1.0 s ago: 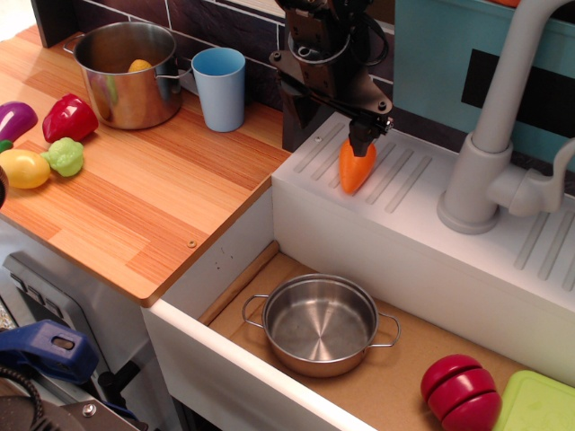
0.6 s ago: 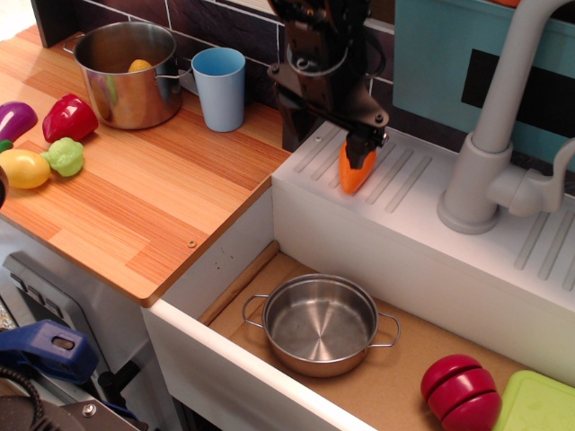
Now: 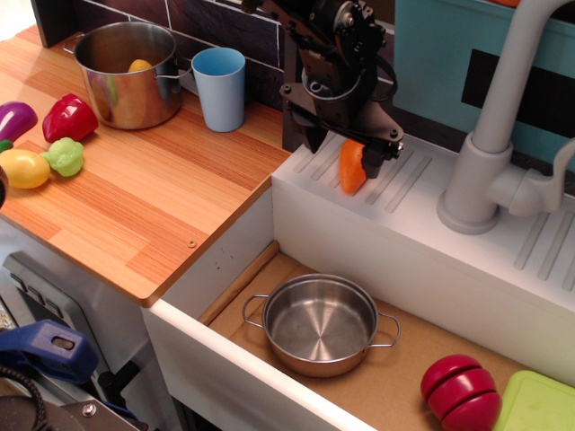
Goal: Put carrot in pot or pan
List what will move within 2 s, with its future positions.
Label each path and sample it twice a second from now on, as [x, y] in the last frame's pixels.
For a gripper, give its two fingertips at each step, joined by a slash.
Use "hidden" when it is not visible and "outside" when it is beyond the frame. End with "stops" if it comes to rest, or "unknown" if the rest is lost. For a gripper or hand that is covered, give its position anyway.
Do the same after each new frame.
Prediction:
orange toy carrot: [357, 163] [357, 163] [350, 159] [341, 178] [316, 212]
black robot gripper: [314, 152]/[371, 178] [322, 167]/[376, 191] [330, 165]/[370, 180] [320, 186]/[362, 200] [293, 220]/[341, 233]

